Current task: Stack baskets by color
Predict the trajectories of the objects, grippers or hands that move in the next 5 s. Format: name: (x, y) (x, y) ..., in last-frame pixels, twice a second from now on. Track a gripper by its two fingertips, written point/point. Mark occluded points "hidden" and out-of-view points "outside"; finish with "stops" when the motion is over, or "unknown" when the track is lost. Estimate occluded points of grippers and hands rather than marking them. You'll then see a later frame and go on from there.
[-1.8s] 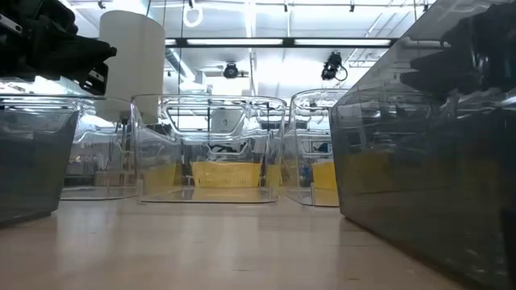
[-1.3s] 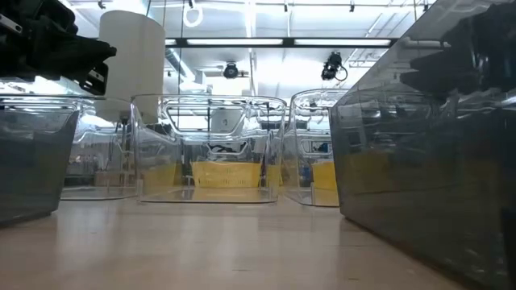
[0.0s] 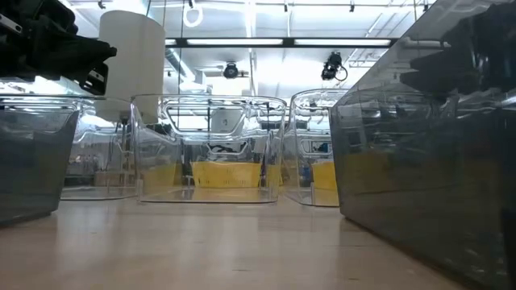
robot's right gripper: (409, 60)/(397, 72) (409, 60)/(397, 72) (403, 55)/(394, 58) (413, 6)/(401, 25) (412, 9)/(398, 32) (396, 18)/(384, 38) (369, 16)/(361, 36) outside/(334, 14) outside/(334, 6) outside/(393, 20) (459, 1)/(449, 50)

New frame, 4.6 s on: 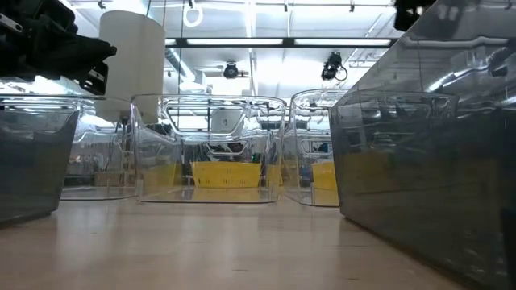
robot's right gripper: outside/(409, 28) outside/(451, 41) outside outside outside outside outside outside outside outside outside

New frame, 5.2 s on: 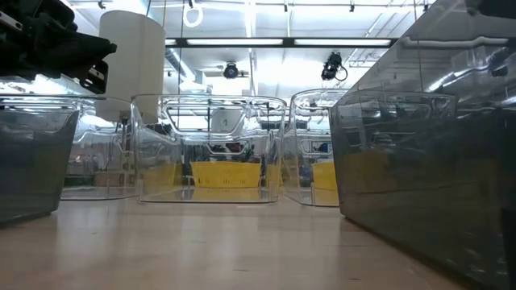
dark gray translucent bin: (442, 143) (442, 143) (442, 143) (442, 143) (442, 143) (441, 144) (440, 144) (439, 143) (438, 143) (443, 98) (460, 57)

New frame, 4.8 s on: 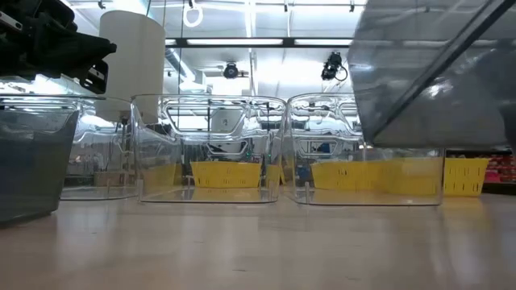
dark gray translucent bin: (447, 64) (480, 47) (502, 34) hidden hidden hidden hidden hidden (508, 130) (514, 134) (514, 139)

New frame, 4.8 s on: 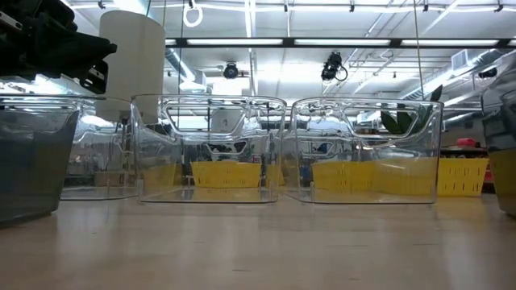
robot's left gripper: (113, 45)/(109, 42) (112, 45)/(110, 43) (112, 45)/(110, 43) (112, 45)/(110, 43) (112, 43)/(109, 41) (112, 37)/(109, 33) (113, 29)/(110, 26) (106, 7)/(105, 5) (108, 8)/(107, 6) (116, 16)/(114, 13) (122, 22)/(120, 20)
robot's right gripper: outside outside outside outside outside outside outside outside (332, 24)/(323, 38) (334, 76)/(325, 87) (352, 83)/(341, 94)

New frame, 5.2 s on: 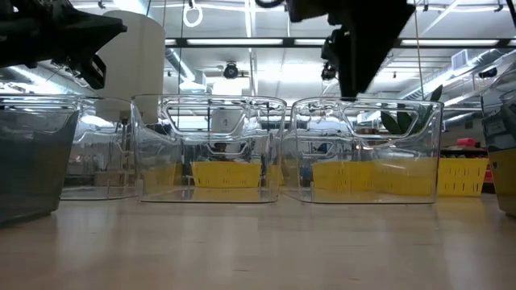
clear plastic bin: (362, 151) (362, 151) (362, 151) (364, 148) (356, 130) (326, 93) (296, 57) (264, 54) (231, 74) (277, 88) (291, 113)
clear plastic bin: (209, 149) (209, 149) (209, 149) (209, 149) (209, 149) (209, 149) (209, 149) (209, 149) (210, 149) (265, 150) (293, 151)
robot's right gripper: (365, 100)/(353, 108) (376, 121)/(359, 126) (380, 149)/(365, 149) (376, 151)/(375, 151) (370, 121)/(370, 122) (352, 67)/(351, 67) (308, 16)/(308, 16) outside (233, 48)/(233, 49) (280, 74)/(280, 74) (290, 79)/(290, 83)

